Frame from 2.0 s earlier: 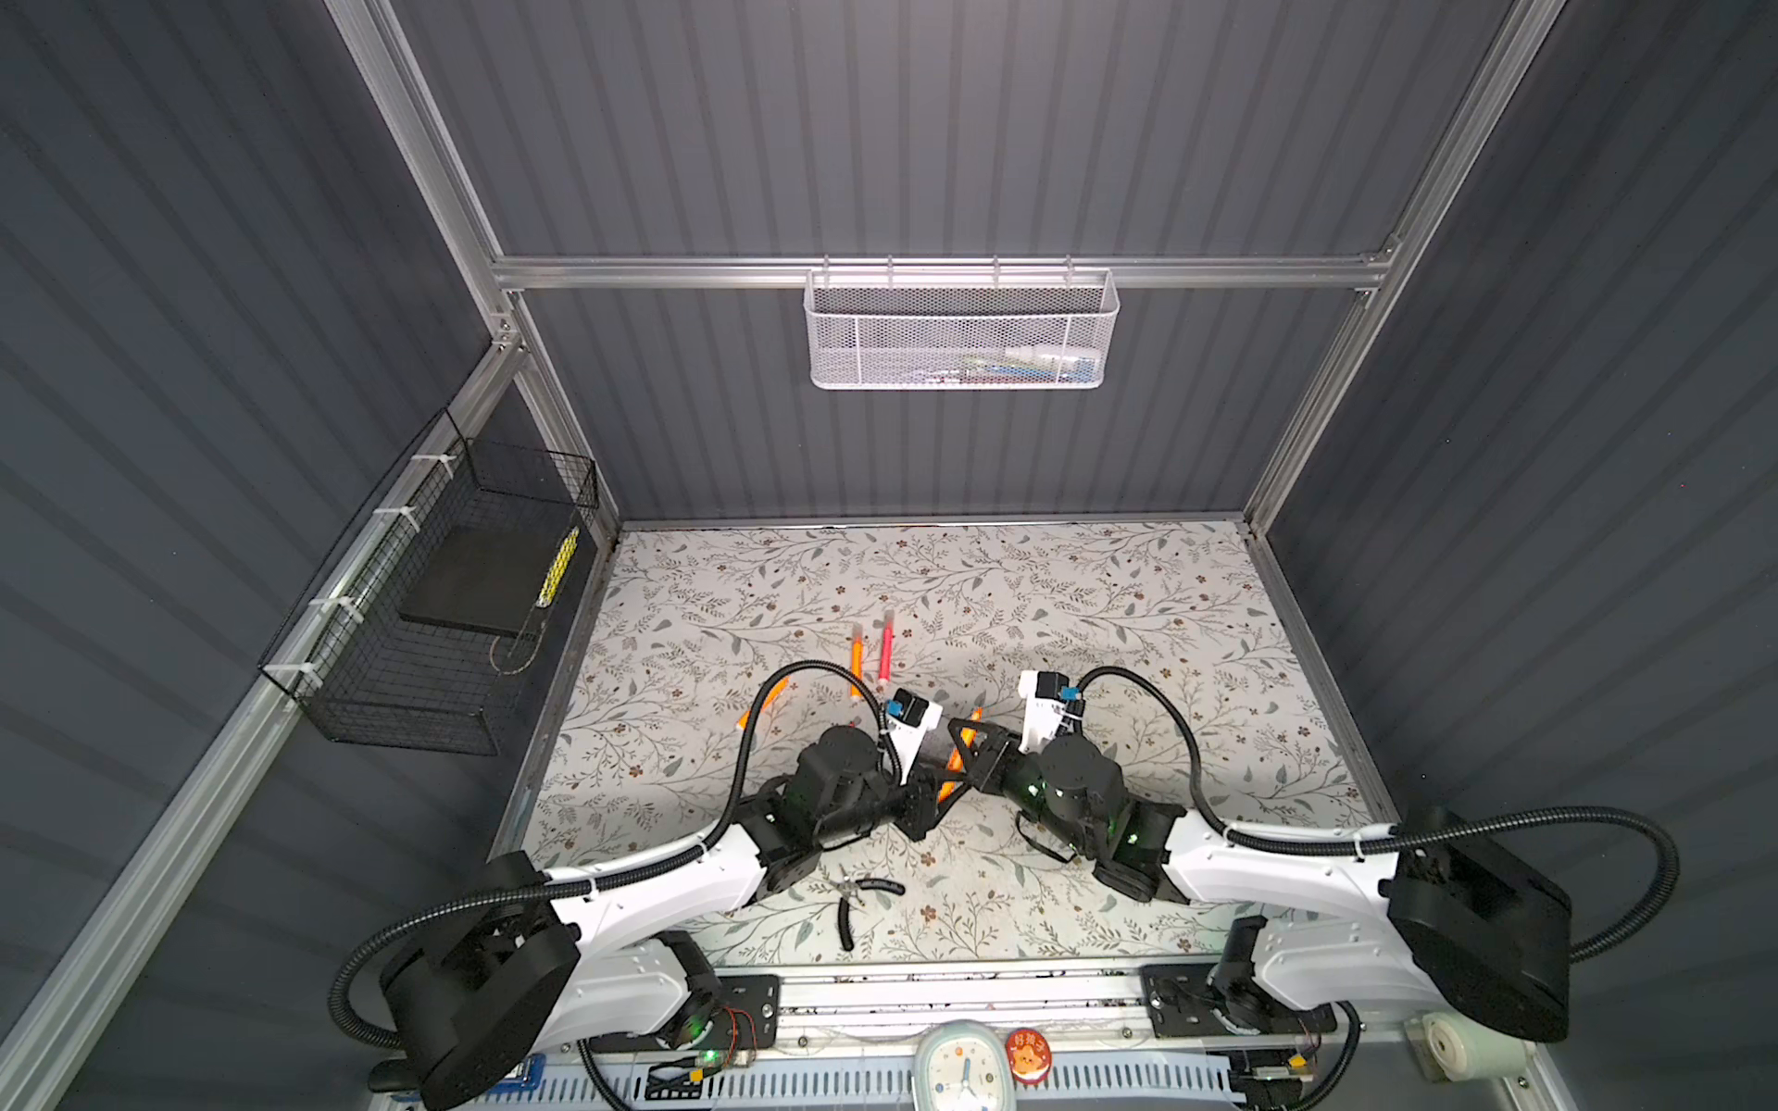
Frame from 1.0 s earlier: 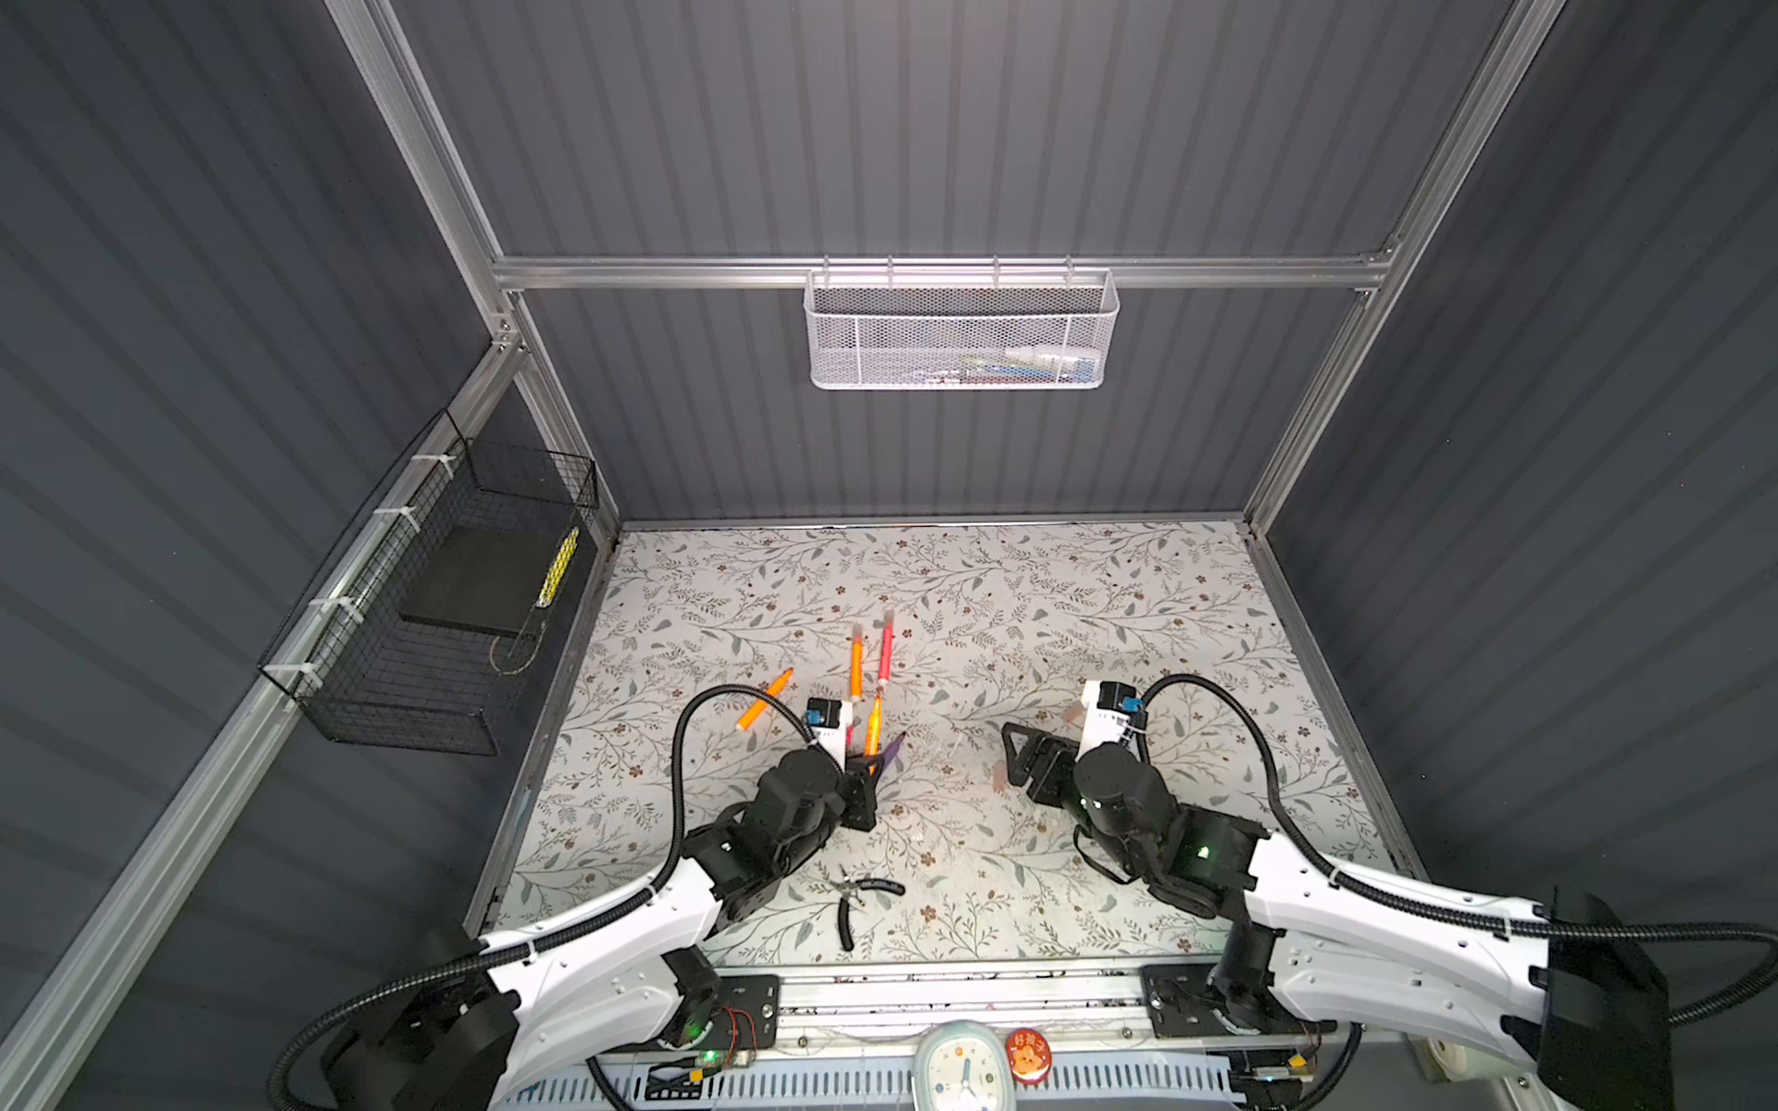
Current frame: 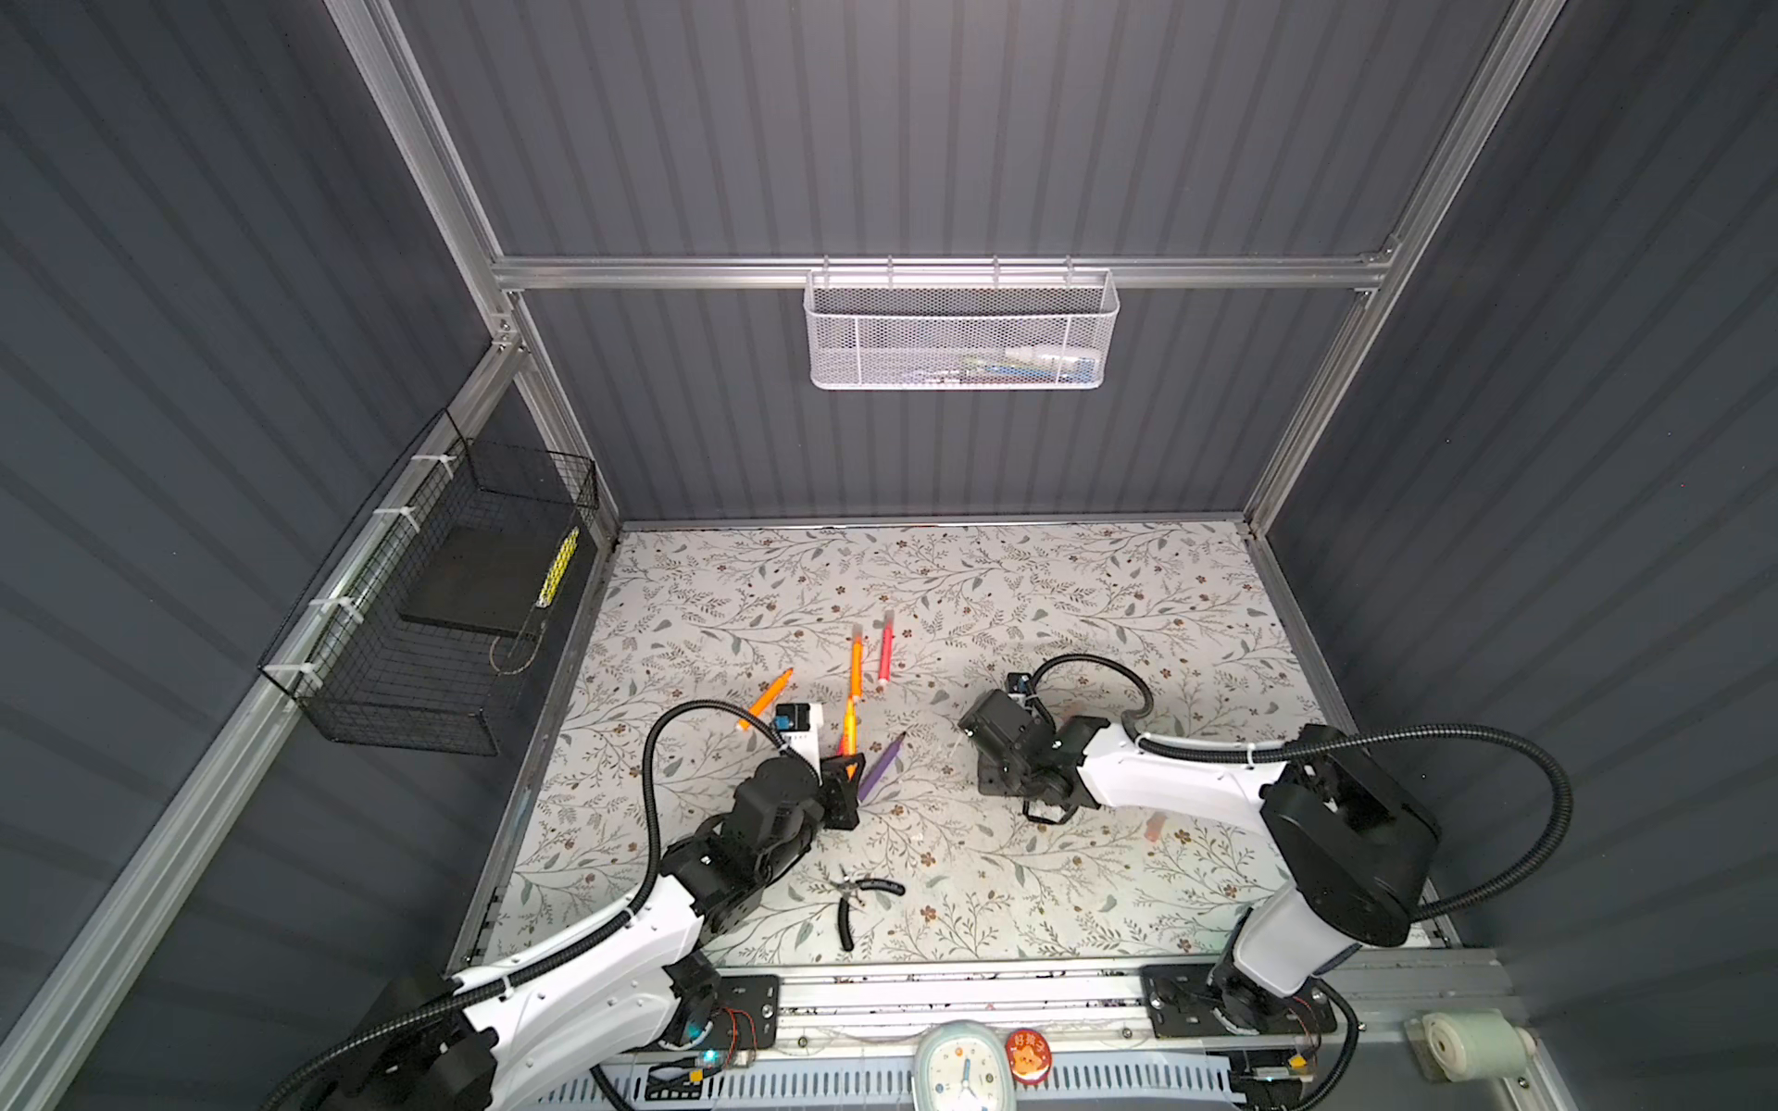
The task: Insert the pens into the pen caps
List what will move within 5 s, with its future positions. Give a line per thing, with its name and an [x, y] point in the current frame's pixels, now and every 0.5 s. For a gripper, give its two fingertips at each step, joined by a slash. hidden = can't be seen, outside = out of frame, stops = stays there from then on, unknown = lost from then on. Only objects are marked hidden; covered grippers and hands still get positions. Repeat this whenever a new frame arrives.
orange pen: [850, 736] [845, 740] [850, 740] [870, 724] [899, 737] [933, 758] [954, 767] stops
translucent pen cap: hidden hidden hidden hidden [1042, 719] [1029, 711] [997, 703] [972, 701] stops
left gripper: [845, 758]/[858, 761] [839, 763]/[855, 766] [845, 765]/[859, 767] [864, 747]/[881, 750] [890, 758]/[908, 762] [921, 776]/[940, 784] [942, 785]/[961, 795] stops
right gripper: [978, 747]/[983, 783] [981, 758]/[985, 783] [983, 766]/[986, 783] [986, 767]/[989, 783] [1022, 730]/[1025, 743] [1027, 705]/[1029, 716] [997, 697]/[997, 708] [972, 696]/[972, 707] stops

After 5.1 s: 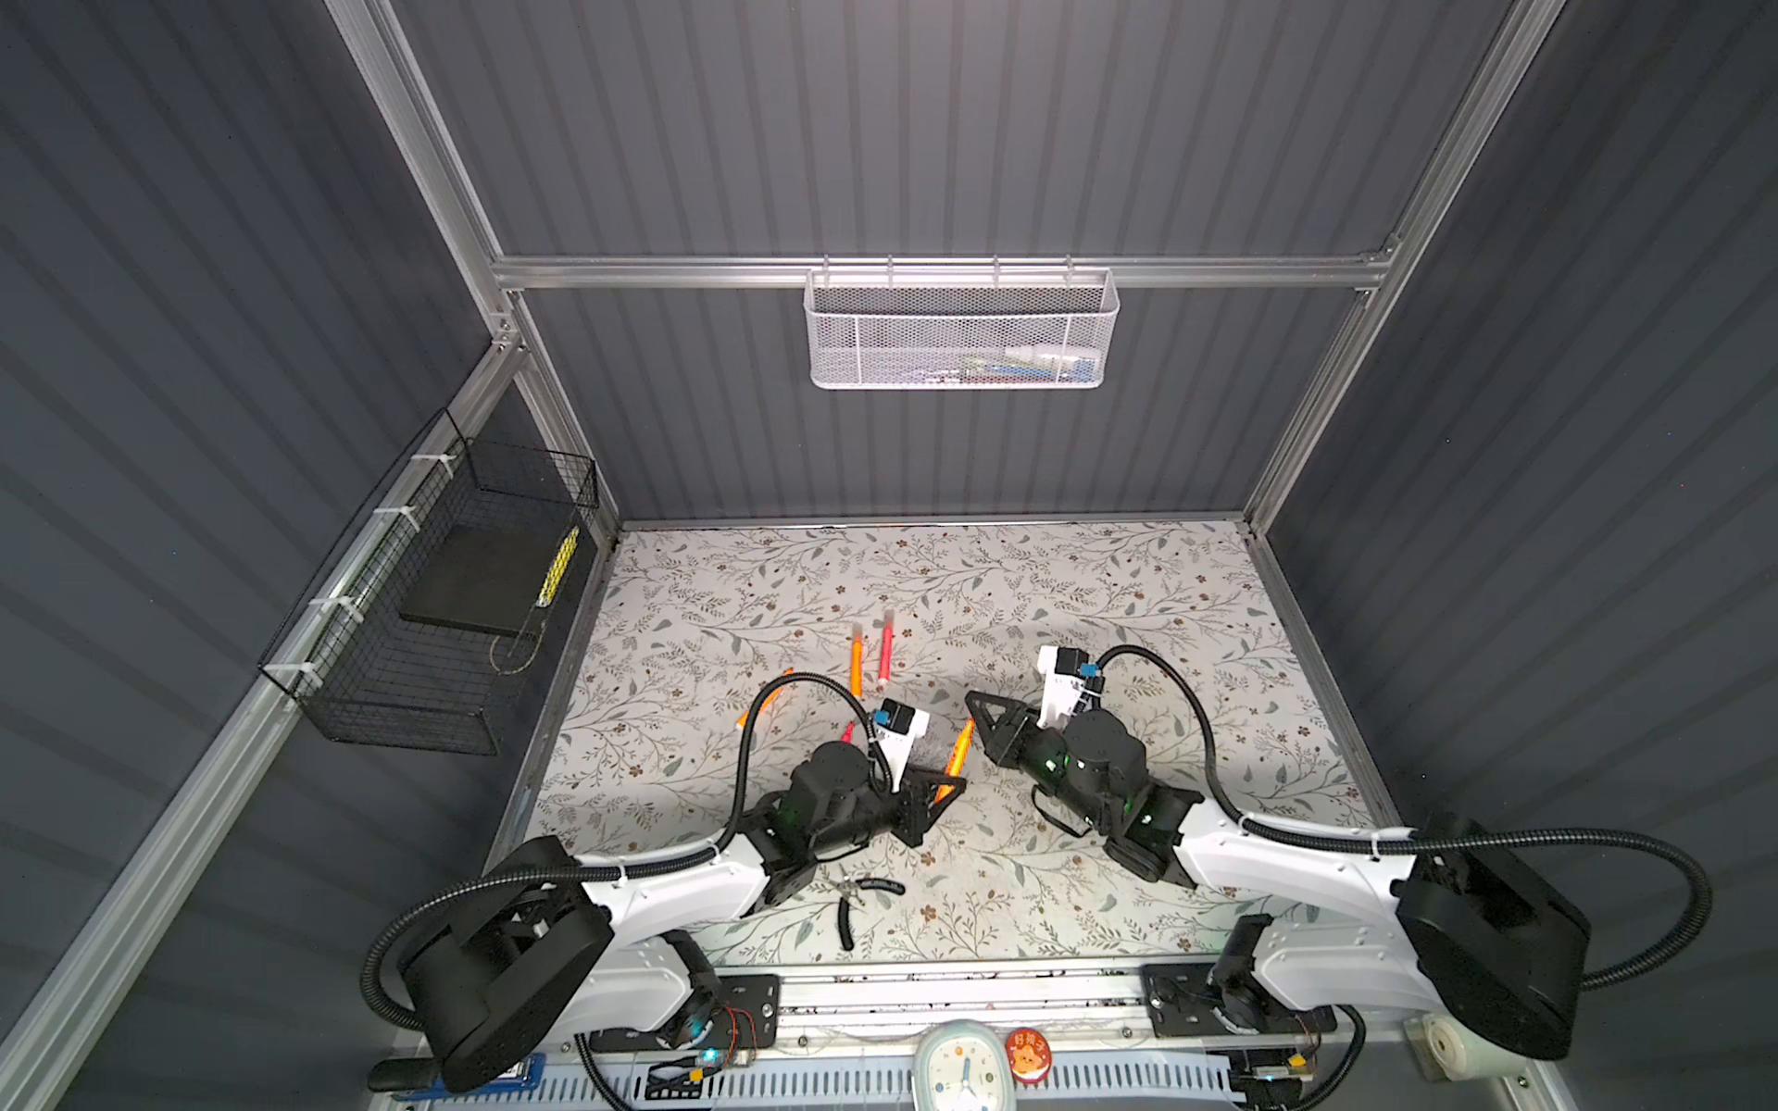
orange pen: [956, 761] [956, 750] [967, 755] [964, 753] [950, 753] [947, 722] [947, 742] [944, 753] [949, 744] stops
left gripper: [944, 775]/[967, 783] [944, 761]/[967, 769] [956, 769]/[981, 778] [953, 764]/[975, 772] [939, 767]/[959, 775] [933, 742]/[956, 747] [933, 758]/[956, 767] [936, 761]/[959, 769] [936, 755]/[959, 763] stops
right gripper: [967, 692]/[967, 703] [964, 692]/[964, 703] [981, 697]/[978, 708] [978, 694]/[975, 708] [961, 700]/[959, 711] [981, 722]/[997, 786] [978, 680]/[989, 742] [944, 686]/[961, 744] [953, 680]/[965, 734] stops

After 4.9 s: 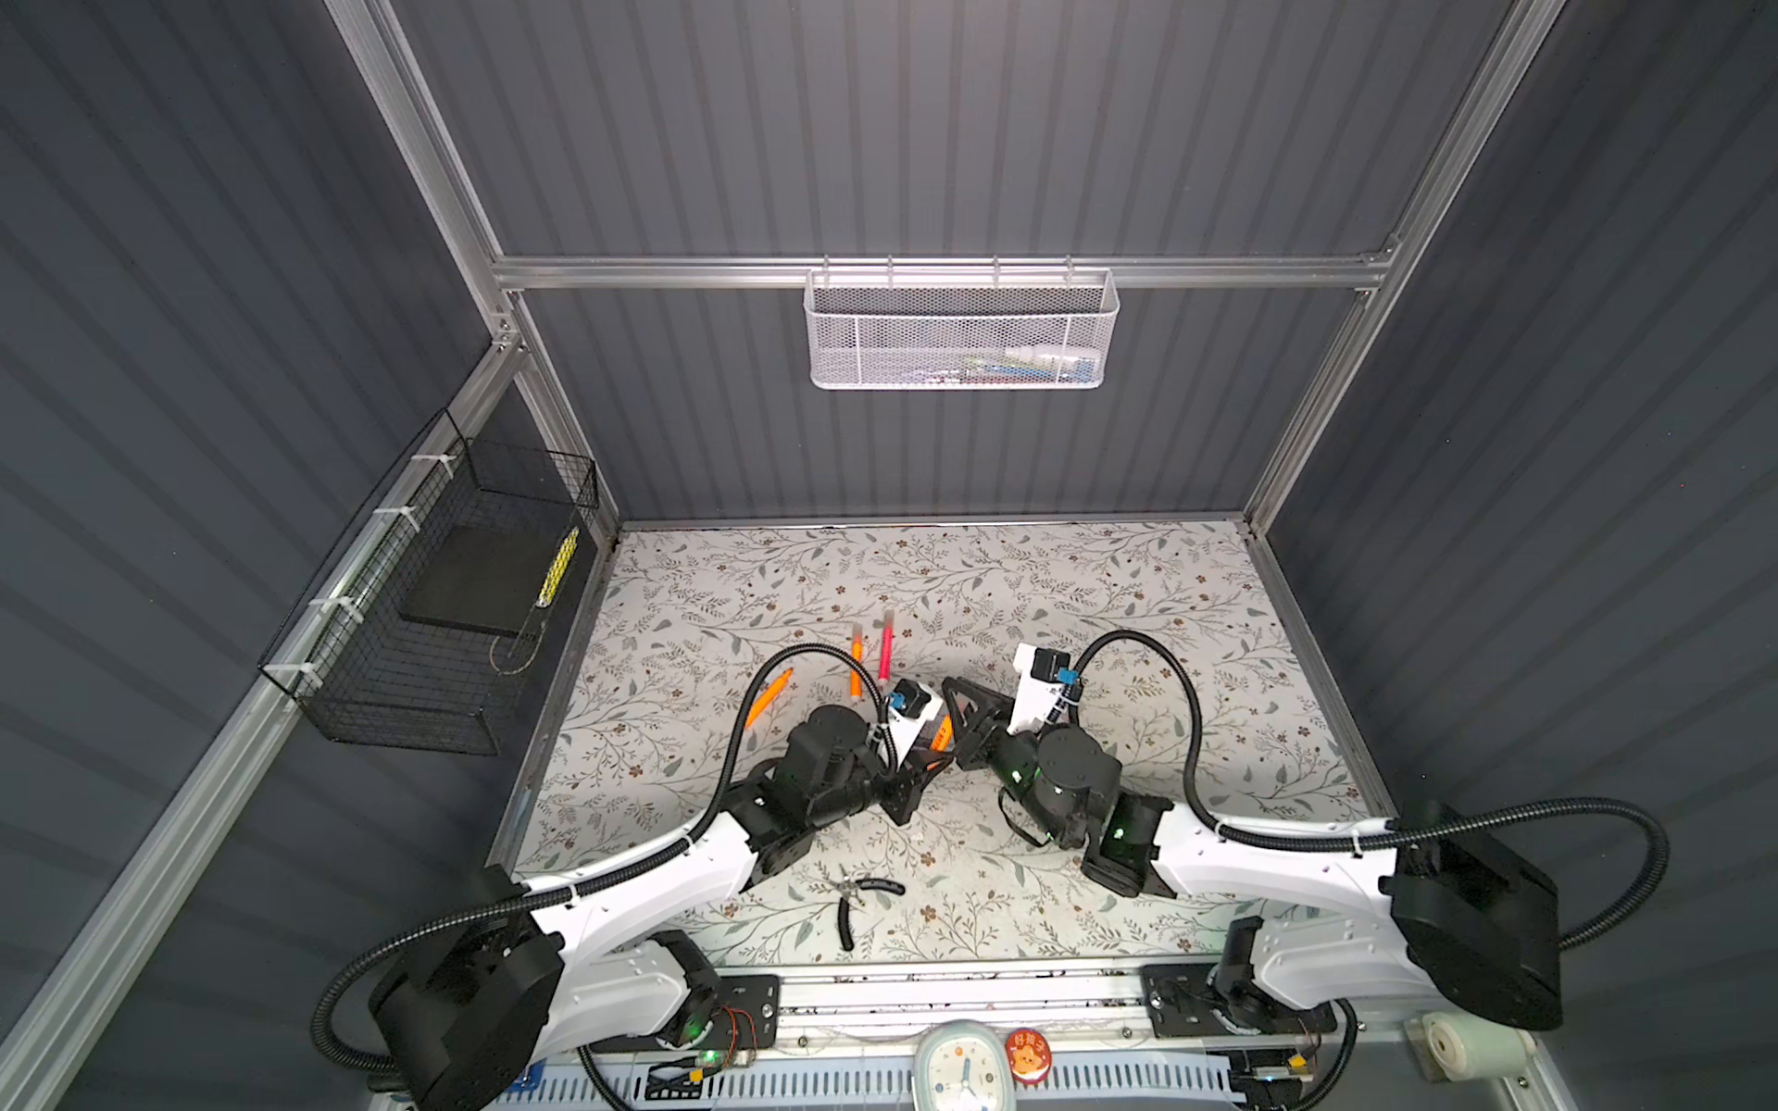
orange pen: [942, 736] [953, 736] [951, 738] [944, 735] [937, 729] [931, 729] [931, 739] [933, 738] [932, 720] [955, 781] [952, 796]
left gripper: [931, 742]/[950, 753] [942, 742]/[964, 750] [939, 742]/[959, 750] [933, 737]/[953, 747] [926, 732]/[945, 742] [920, 732]/[939, 743] [929, 733]/[942, 749] [941, 724]/[947, 744] [938, 702]/[948, 723] [896, 686]/[930, 699] [886, 690]/[920, 694]
right gripper: [944, 678]/[956, 728] [964, 672]/[970, 725] [959, 679]/[967, 727] [954, 676]/[961, 725] [949, 671]/[954, 722] [942, 673]/[946, 725] [942, 687]/[947, 739] [948, 689]/[952, 742] [944, 677]/[951, 728] [980, 686]/[986, 743] [1002, 689]/[1003, 741]

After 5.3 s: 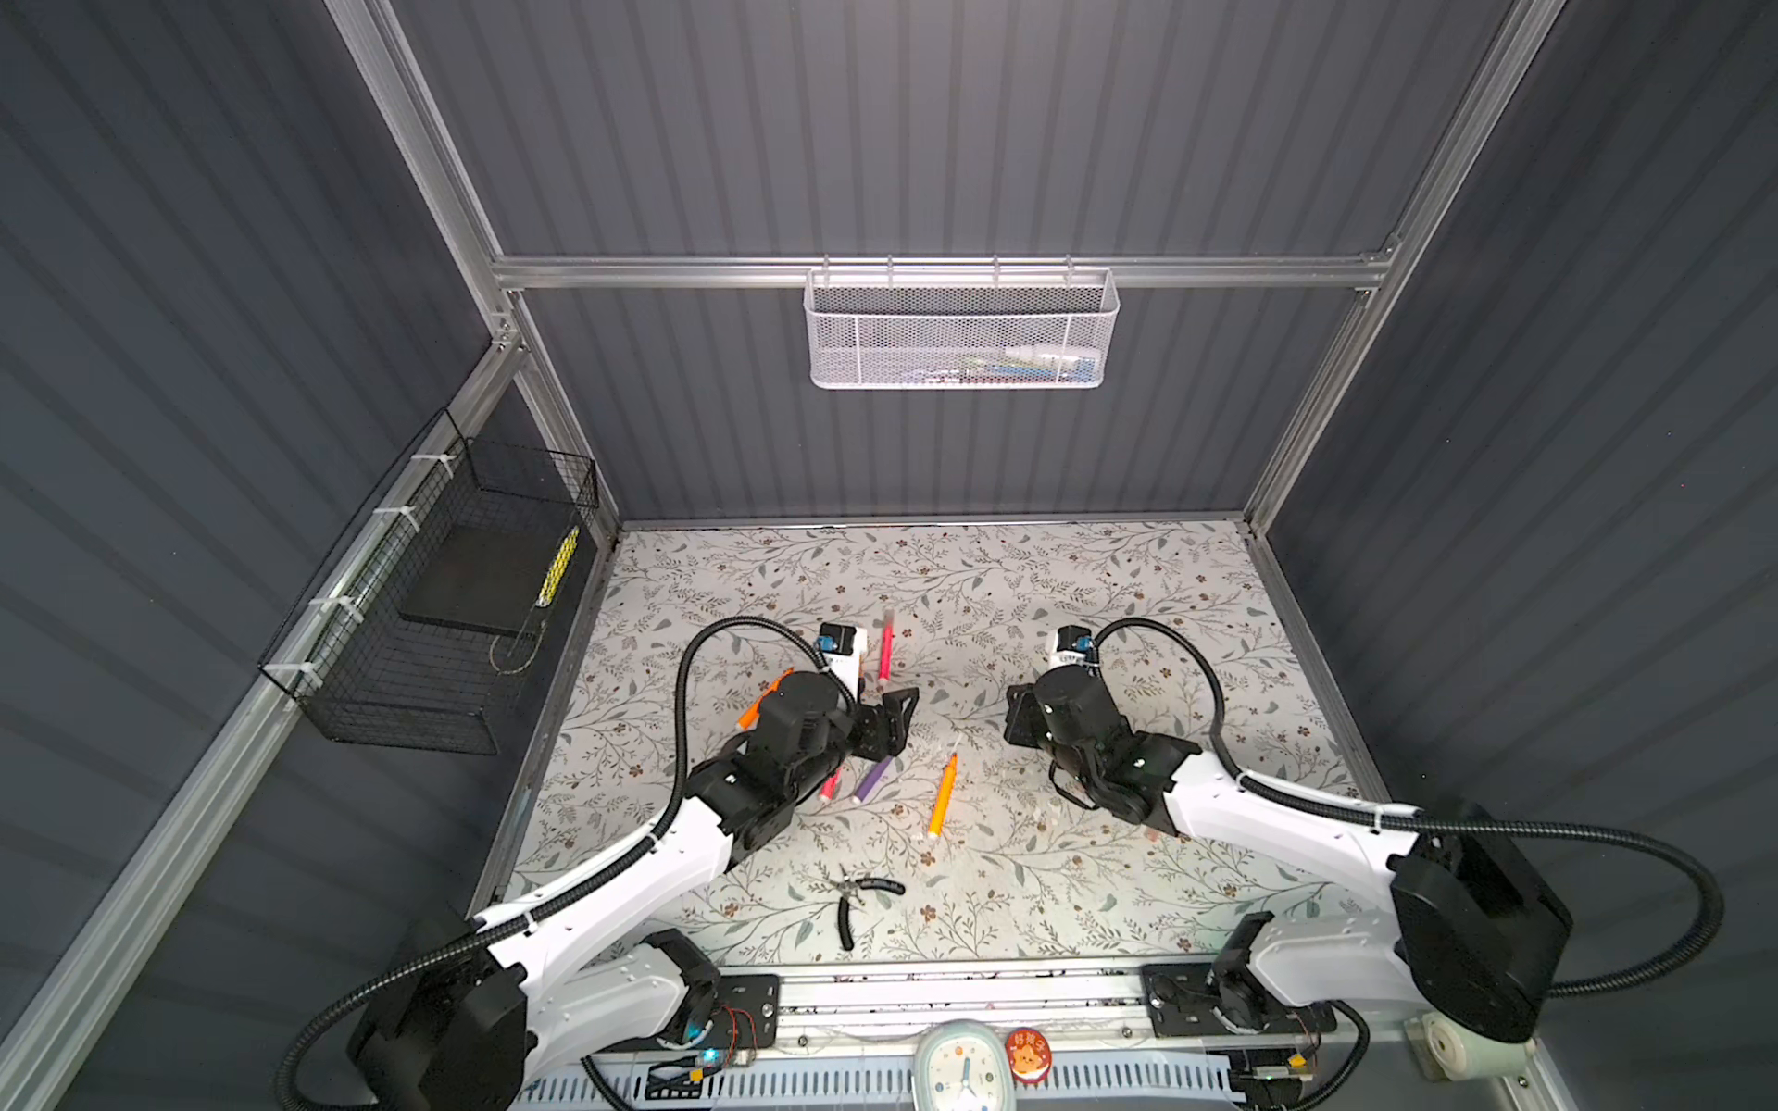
orange pen: [944, 794] [944, 794] [944, 794] [944, 794] [944, 794] hidden [926, 735] [933, 742] [956, 761] stops
translucent pen cap: [933, 830] [933, 830] hidden [933, 830] [933, 830] hidden hidden [981, 803] stops
left gripper: [886, 694]/[917, 694] [923, 750]/[951, 755] [931, 801]/[963, 799] [931, 805]/[960, 808] [933, 799]/[952, 802] [928, 778]/[945, 780] [920, 756]/[937, 759] [922, 761]/[939, 764] [944, 775]/[961, 780] stops
right gripper: [1011, 689]/[1008, 736] [1035, 684]/[1039, 738] [1039, 704]/[1045, 754] [1039, 712]/[1045, 762] [1039, 714]/[1045, 764] [1032, 728]/[1036, 775] [1001, 773]/[1002, 818] [992, 764]/[995, 808] [972, 753]/[997, 803] [951, 740]/[976, 789] [950, 735]/[973, 786]

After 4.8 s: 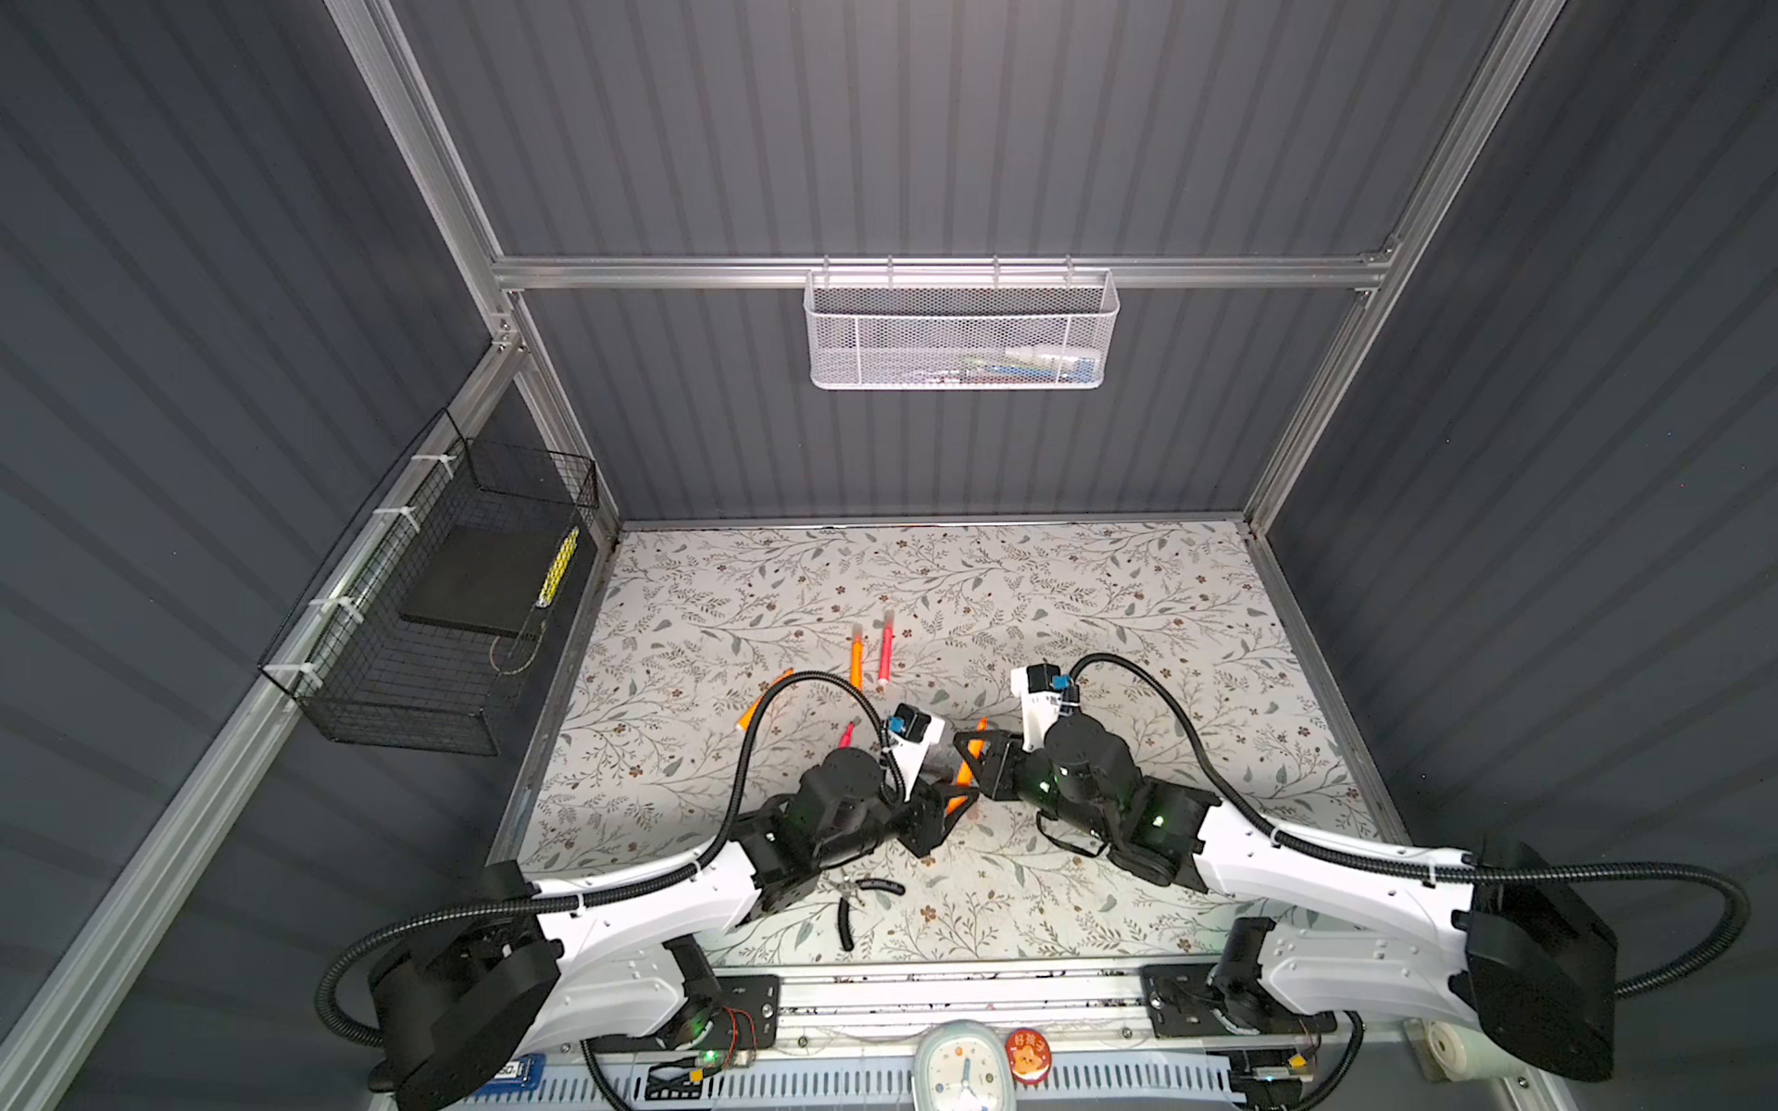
orange pen: [964, 769] [955, 767] [951, 762] [937, 761] [898, 743] [885, 741] [883, 742] [898, 750] [917, 760] [935, 770] [943, 772]
translucent pen cap: [975, 811] [975, 811] [975, 811] [975, 811] [975, 811] hidden hidden hidden hidden [1000, 703] [981, 699]
left gripper: [956, 783]/[975, 792] [944, 779]/[961, 787] [940, 780]/[959, 790] [930, 776]/[952, 783] [892, 759]/[915, 763] [879, 758]/[901, 760] [878, 758]/[900, 761] [892, 766]/[915, 770] [910, 775]/[933, 781] [927, 784]/[952, 792] [935, 785]/[963, 793]
right gripper: [956, 733]/[978, 786] [942, 738]/[966, 786] [941, 739]/[964, 788] [948, 730]/[973, 787] [975, 770]/[984, 815] [963, 792]/[968, 829] [952, 801]/[957, 824] [963, 774]/[968, 792] [980, 738]/[982, 754] [997, 702]/[997, 716] [981, 692]/[981, 704]

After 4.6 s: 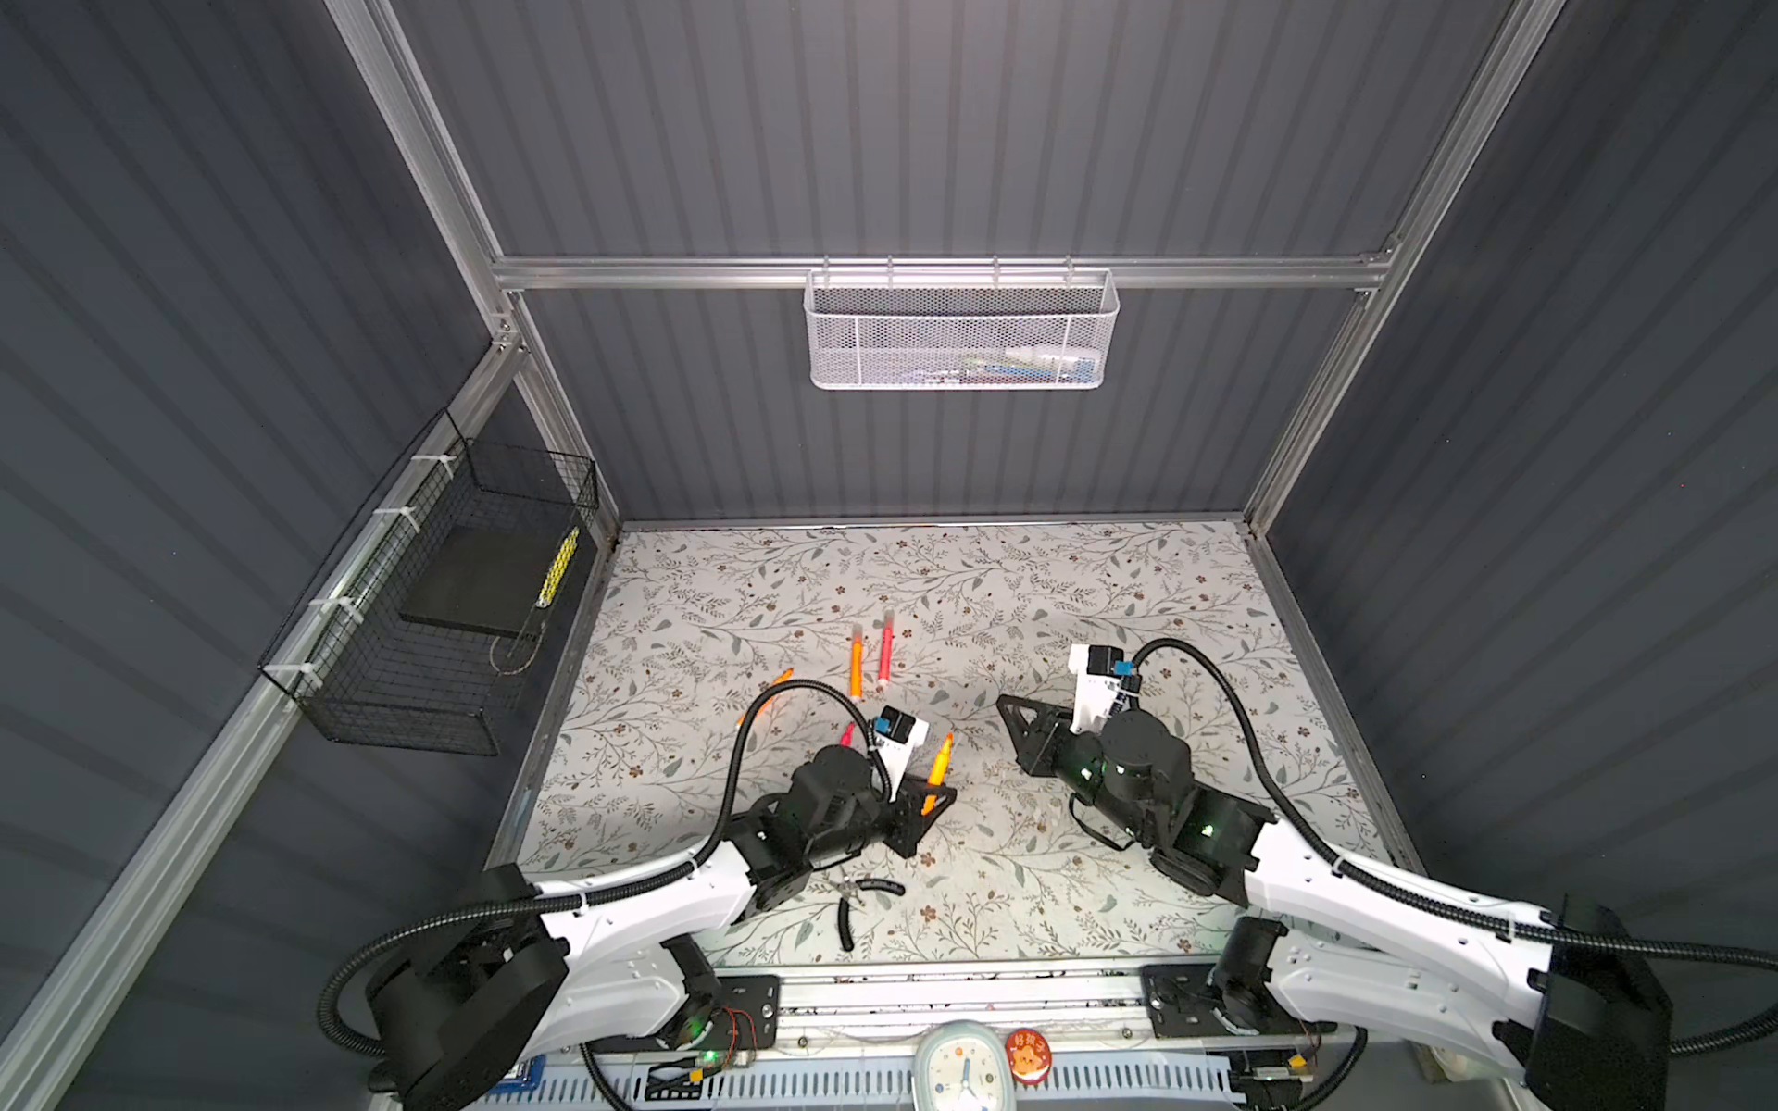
translucent pen cap: [1000, 703] [976, 697] [956, 700] [955, 715] [951, 721] [955, 715] [951, 705] [970, 718] stops
left gripper: [931, 786]/[956, 794] [936, 784]/[964, 793] [938, 783]/[969, 791] [936, 780]/[966, 788] [934, 775]/[965, 782] [935, 764]/[969, 772] [931, 752]/[965, 756] [944, 765]/[977, 770] stops
right gripper: [1000, 694]/[1000, 708] [976, 691]/[976, 703] [956, 695]/[956, 706] [955, 709]/[955, 720] [951, 712]/[951, 723] [958, 708]/[958, 727] [968, 722]/[984, 776] [974, 698]/[994, 762] [961, 690]/[983, 747] stops

